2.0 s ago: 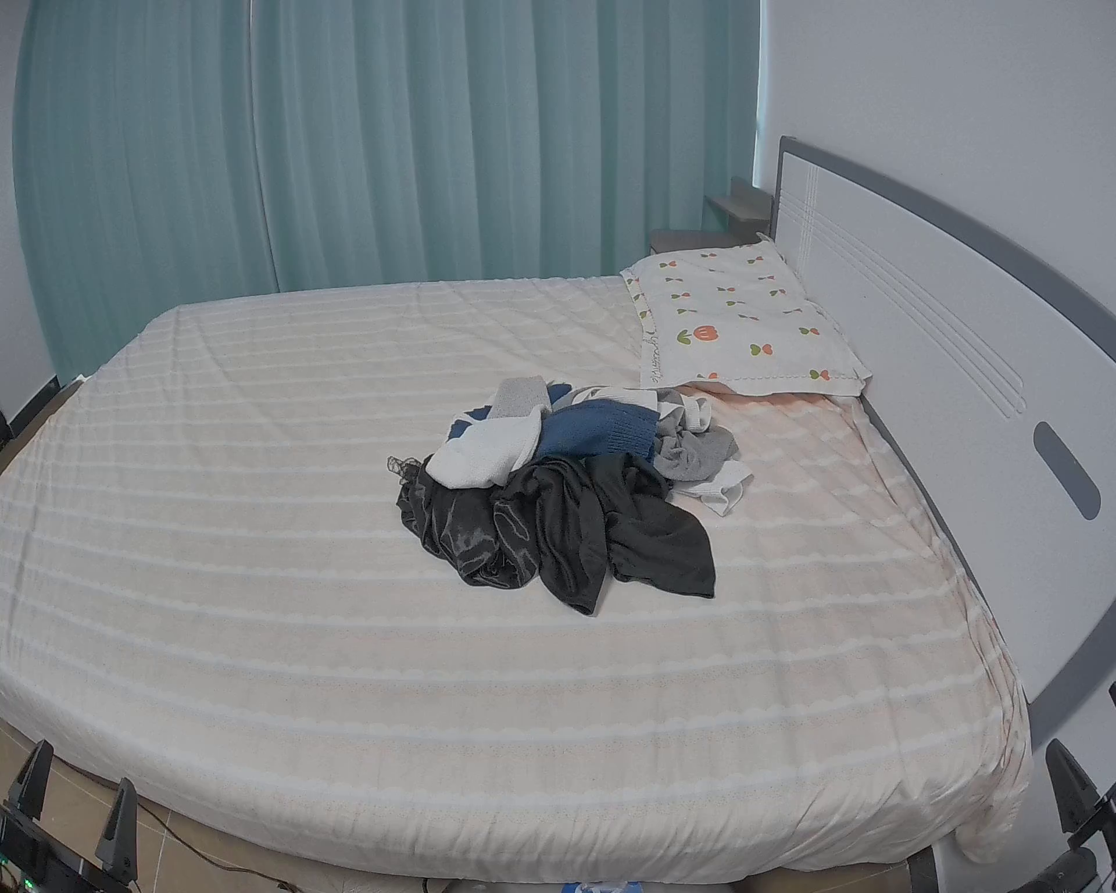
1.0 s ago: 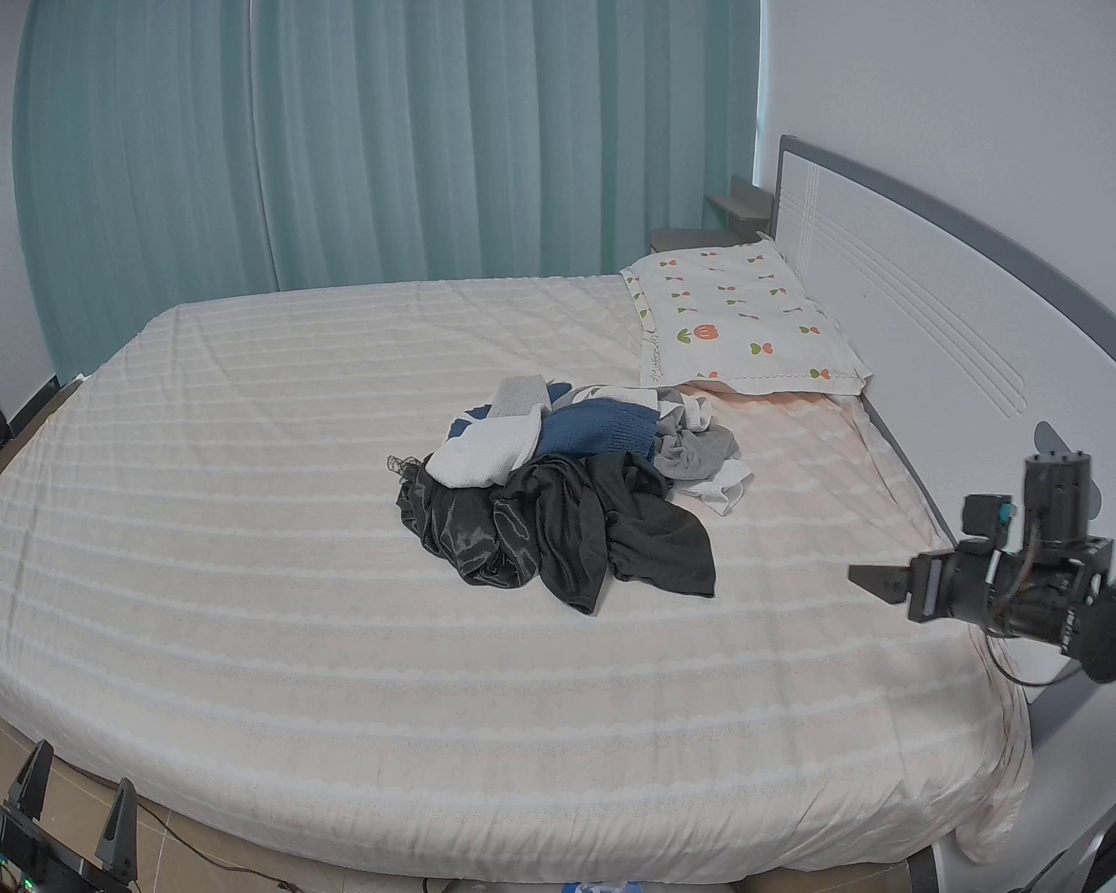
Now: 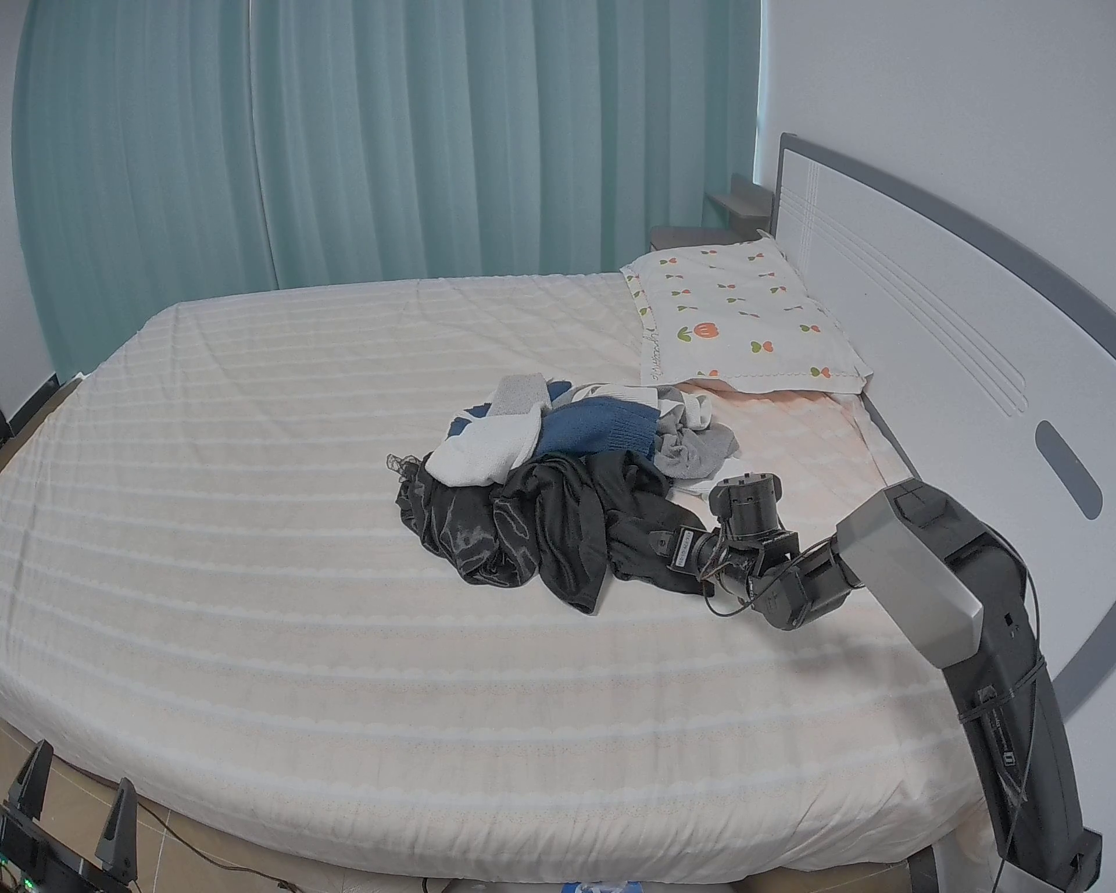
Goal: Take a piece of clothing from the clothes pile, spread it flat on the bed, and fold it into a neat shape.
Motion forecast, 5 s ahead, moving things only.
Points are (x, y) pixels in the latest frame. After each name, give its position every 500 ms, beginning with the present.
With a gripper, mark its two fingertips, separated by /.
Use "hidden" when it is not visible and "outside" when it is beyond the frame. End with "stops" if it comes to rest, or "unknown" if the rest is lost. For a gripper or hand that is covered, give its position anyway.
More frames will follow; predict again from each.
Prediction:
black T-shirt: (605, 523) (613, 533) (620, 543) (628, 553) (638, 557) stops
robot's left gripper: (49, 744)/(127, 781) (49, 744)/(127, 781) (49, 744)/(127, 781) (43, 736)/(121, 776) (37, 638)/(113, 682) (184, 558)/(270, 568) (390, 545)/(477, 533) (546, 548)/(620, 525) (569, 587)/(637, 562) (552, 601)/(620, 576) (537, 594)/(606, 567)
robot's right gripper: (657, 529)/(719, 544) (662, 537)/(702, 548) (697, 575)/(701, 576) (738, 611)/(742, 613) (753, 615)/(755, 617) (755, 617)/(757, 619) (761, 612)/(763, 614) (766, 611)/(768, 614) (766, 614)/(768, 616) (772, 607)/(775, 609) (772, 607)/(774, 609)

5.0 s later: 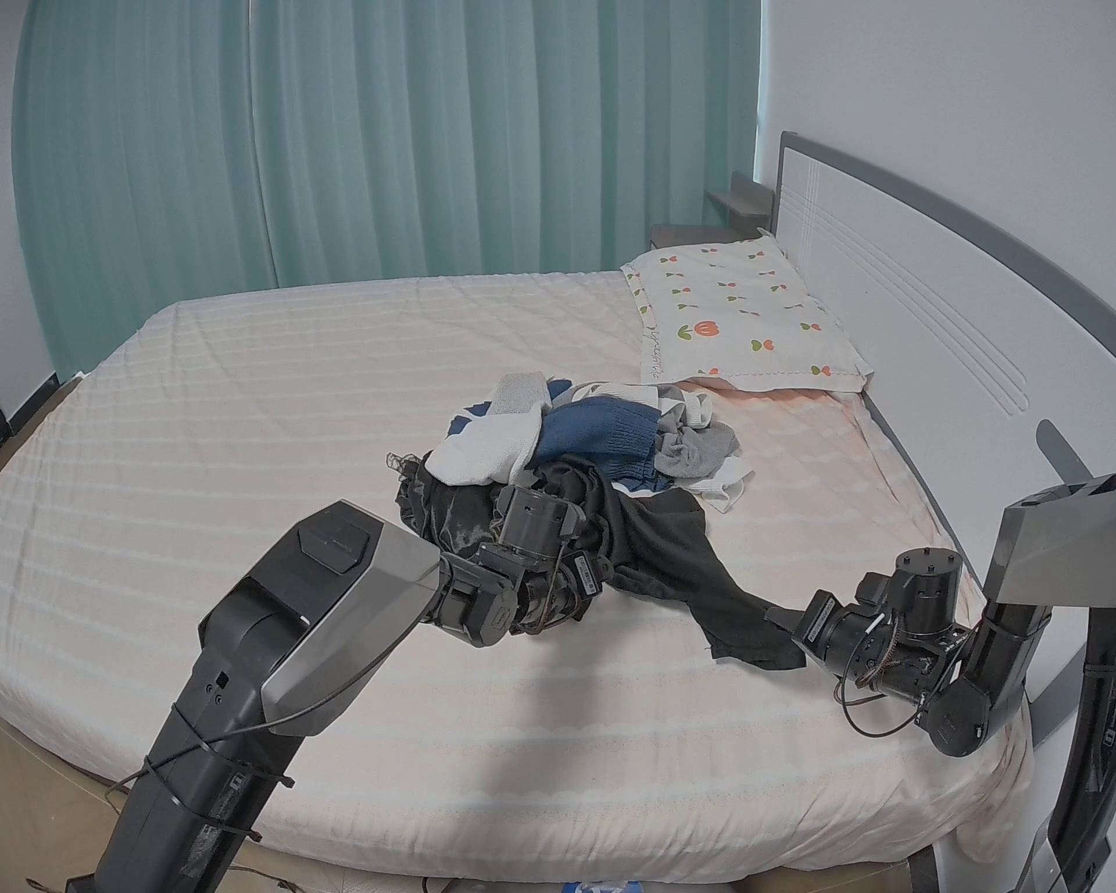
black T-shirt: (643, 558) (641, 554) (639, 550) (621, 565) (617, 602) (608, 602) (603, 596) (604, 595) (609, 600) (620, 610) (637, 619)
robot's left gripper: (537, 594)/(606, 567) (562, 590)/(566, 588) (534, 572)/(538, 571) (475, 502)/(479, 499) (450, 539)/(454, 535) (454, 588)/(457, 584) (449, 582)/(452, 578) (445, 573)/(448, 569) (443, 570)/(446, 566) (441, 564)/(444, 560) (439, 559)/(442, 554)
robot's right gripper: (772, 607)/(774, 609) (770, 609)/(772, 611) (769, 588)/(771, 590) (741, 465)/(743, 467) (730, 509)/(733, 510) (734, 538)/(737, 540) (738, 535)/(740, 537) (737, 532)/(739, 533) (731, 531)/(733, 532) stops

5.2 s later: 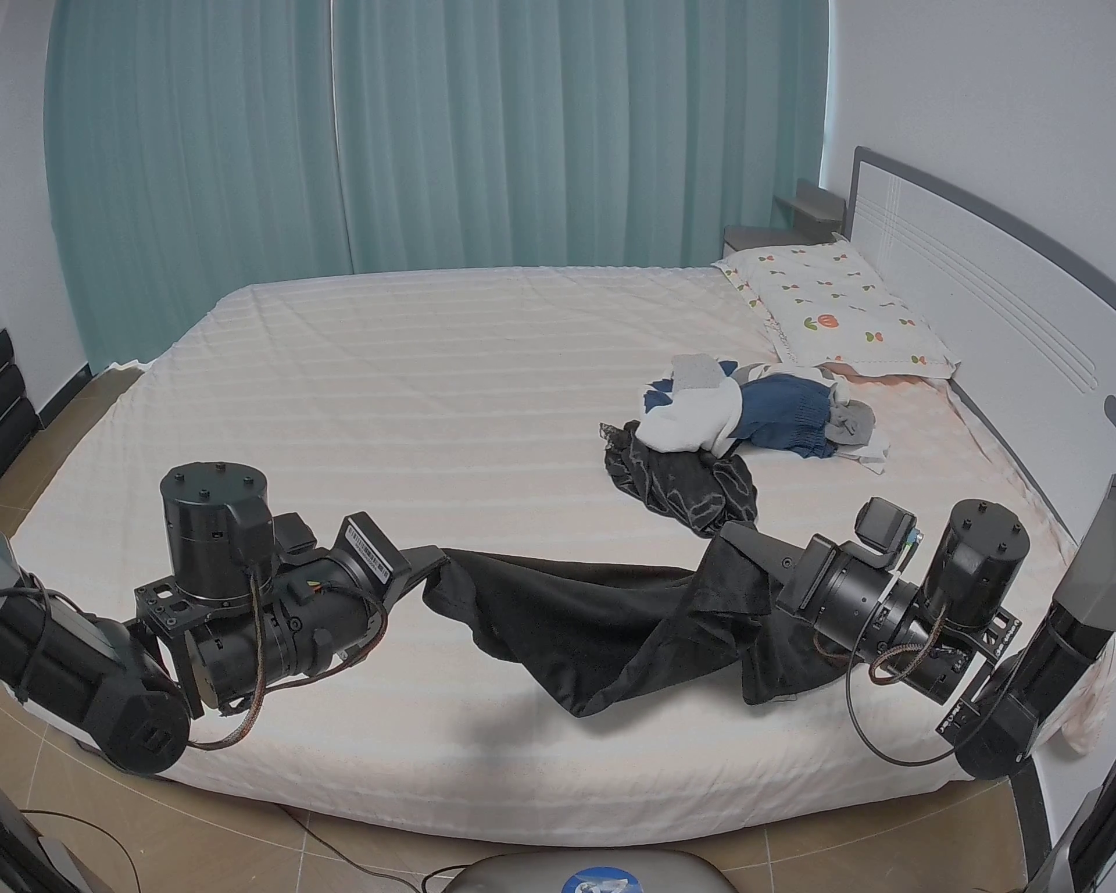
black T-shirt: (645, 623) (647, 622) (649, 621) (649, 626) (645, 636) (644, 632) (672, 600) (717, 551) (689, 579) (661, 606) (636, 631)
robot's left gripper: (439, 558)/(441, 553) (432, 552)/(434, 547) (429, 551)/(432, 546) (424, 550)/(427, 545) (422, 574)/(425, 570) (397, 566)/(400, 561) (322, 328)/(324, 320) (342, 290)/(344, 283) (404, 372)/(407, 367) (428, 440)/(430, 436) (428, 481)/(451, 431)
robot's right gripper: (732, 521)/(734, 523) (734, 519)/(736, 521) (736, 514)/(739, 516) (735, 517)/(737, 518) (760, 565)/(763, 567) (872, 515)/(872, 516) (1035, 161)/(1033, 166) (925, 102)/(925, 107) (824, 181)/(827, 184) (788, 256)/(791, 259) (741, 312)/(766, 332)

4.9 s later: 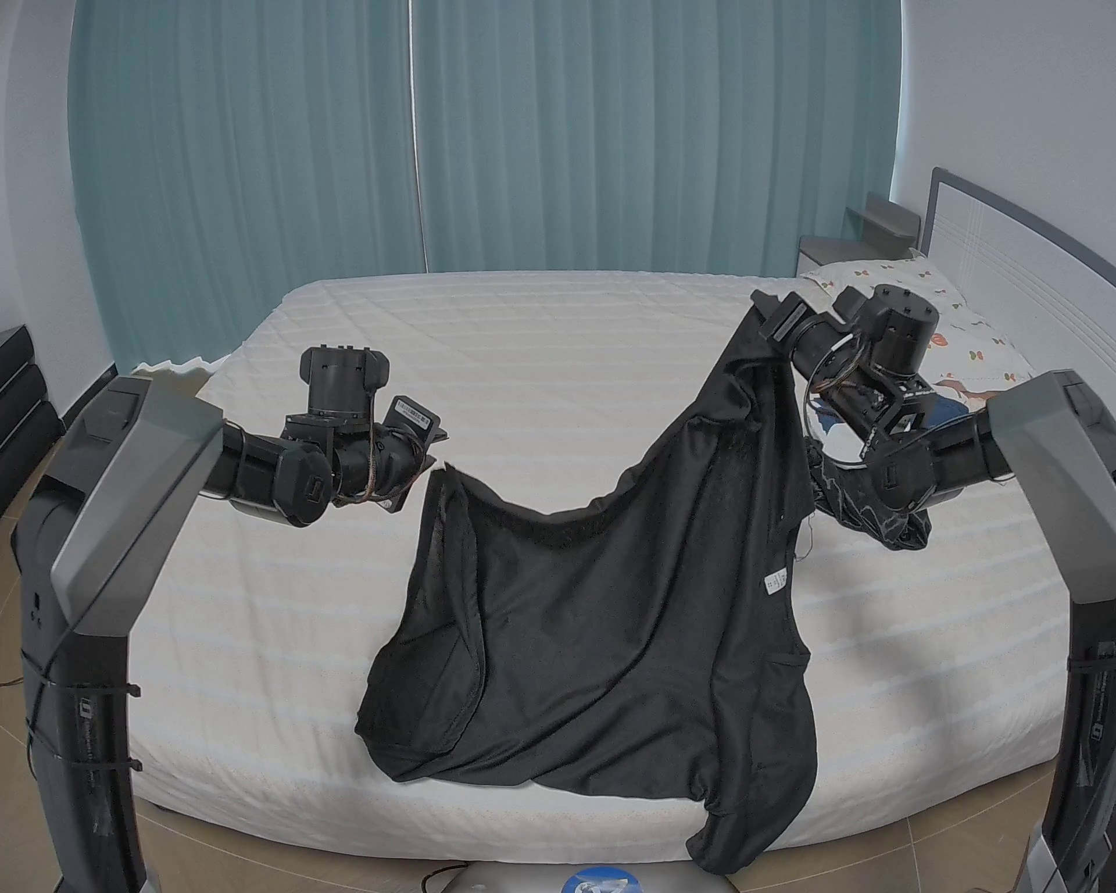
black T-shirt: (638, 628) (625, 643) (611, 658) (609, 661) (609, 661) (613, 655) (619, 647) stops
robot's left gripper: (433, 459)/(444, 437) (413, 519)/(443, 453) (401, 574)/(436, 509) (385, 626)/(421, 560) (370, 635)/(405, 567) (368, 636)/(403, 570) (369, 651)/(407, 587) (369, 664)/(414, 605) (378, 680)/(437, 635) (416, 658)/(483, 618) (441, 654)/(516, 630)
robot's right gripper: (759, 292)/(767, 299) (739, 443)/(791, 473) (768, 487)/(821, 513) (766, 570)/(818, 593) (749, 625)/(795, 638) (804, 622)/(806, 623) (884, 557)/(886, 558) (869, 531)/(904, 555) (866, 574)/(908, 602) (854, 624)/(898, 652) (850, 635)/(892, 664)

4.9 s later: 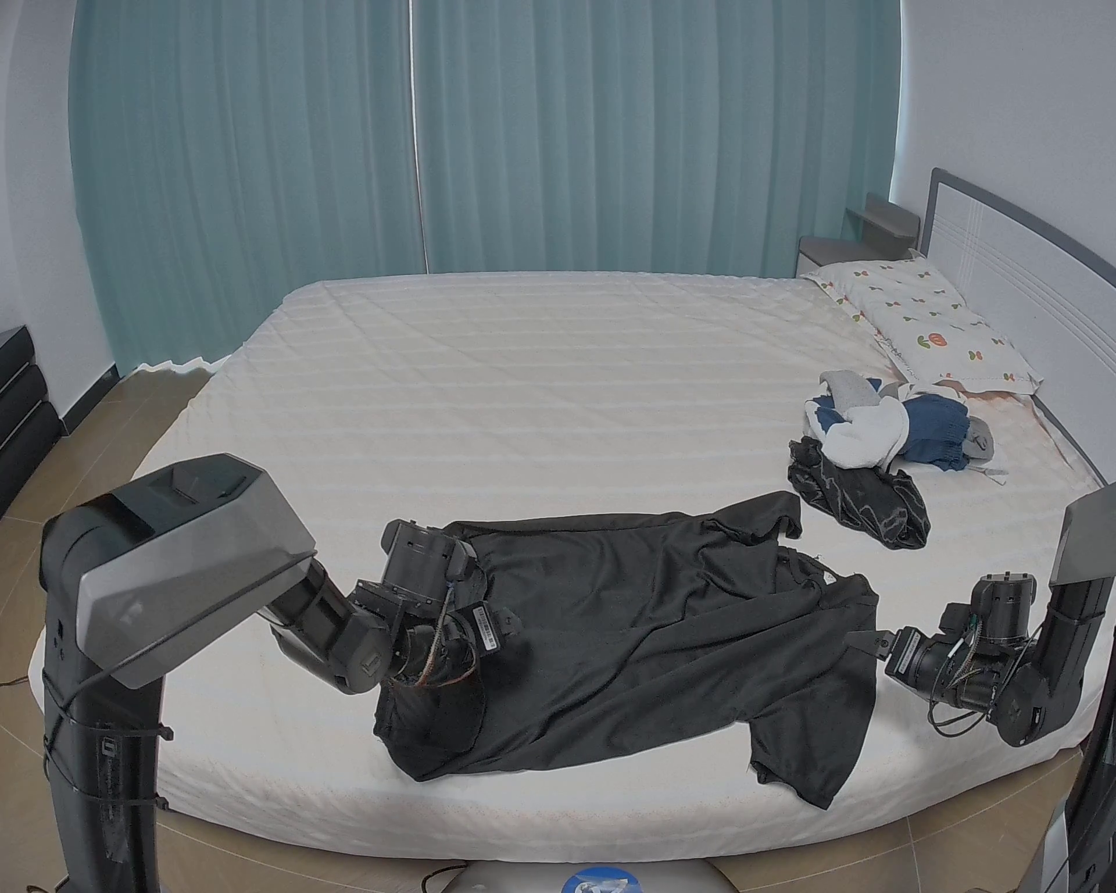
robot's left gripper: (441, 651)/(515, 624) (439, 668)/(495, 657) (407, 656)/(411, 655) (370, 661)/(420, 641) (363, 674)/(432, 644) (355, 675)/(421, 648) (388, 663)/(392, 661) (360, 639)/(363, 637) (361, 614)/(364, 611) (345, 615)/(347, 612) (344, 623)/(347, 620)
robot's right gripper: (850, 632)/(892, 662) (849, 637)/(891, 666) (848, 640)/(891, 669) (839, 651)/(882, 679) (811, 672)/(856, 696) (800, 687)/(847, 708) (799, 691)/(847, 712) (797, 696)/(844, 716) (800, 693)/(847, 714) (833, 668)/(879, 690) (840, 658)/(848, 662)

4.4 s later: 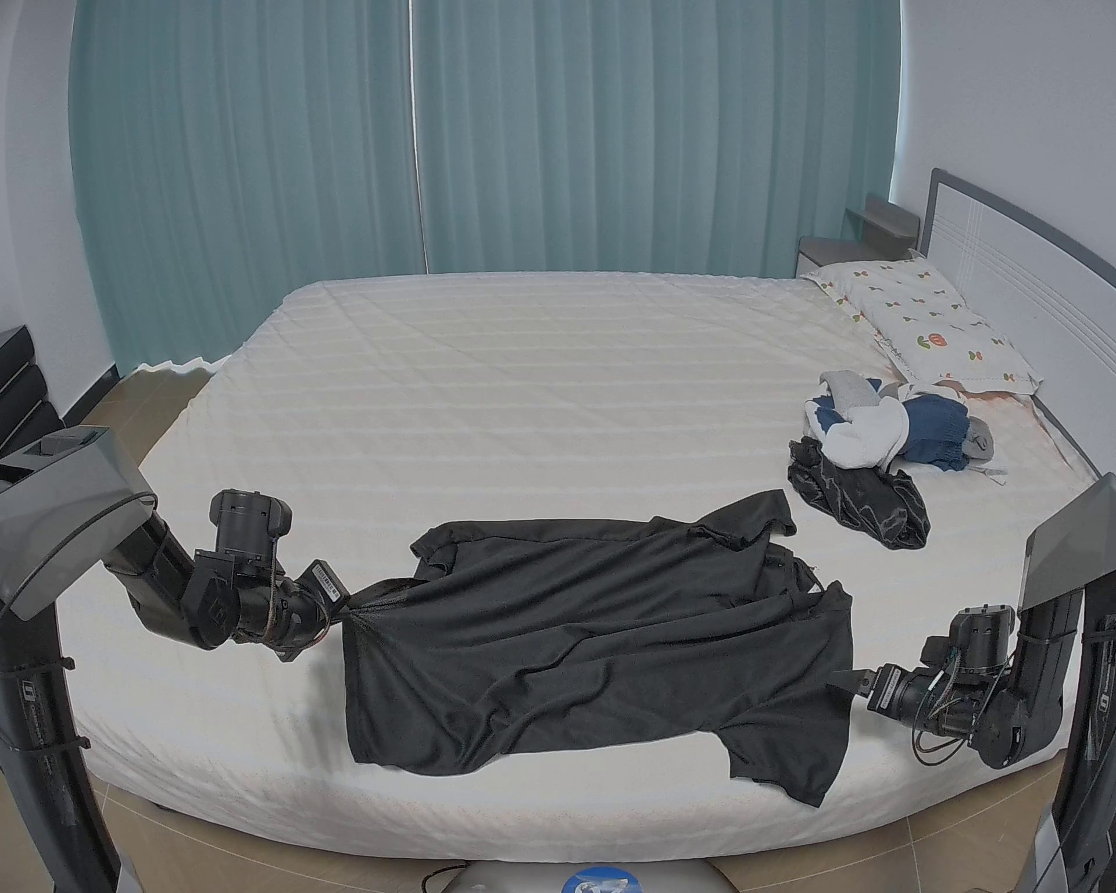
black T-shirt: (603, 640) (605, 636) (606, 632) (607, 630) (609, 627) (609, 612) (609, 596) (610, 580) stops
robot's left gripper: (346, 614)/(349, 611) (344, 621)/(347, 618) (351, 626)/(354, 623) (360, 610)/(363, 606) (332, 645)/(377, 590) (331, 682)/(378, 626) (357, 683)/(409, 632) (364, 688)/(424, 647) (394, 674)/(397, 672) (352, 673)/(355, 671) (363, 674)/(386, 657)
robot's right gripper: (833, 672)/(879, 693) (830, 662)/(854, 673) (861, 604)/(864, 605) (842, 581)/(886, 606) (854, 642)/(896, 670) (856, 657)/(895, 687) (846, 669)/(886, 698) (842, 673)/(882, 701) (838, 669)/(879, 696) (817, 650)/(862, 675) (807, 650)/(853, 674)

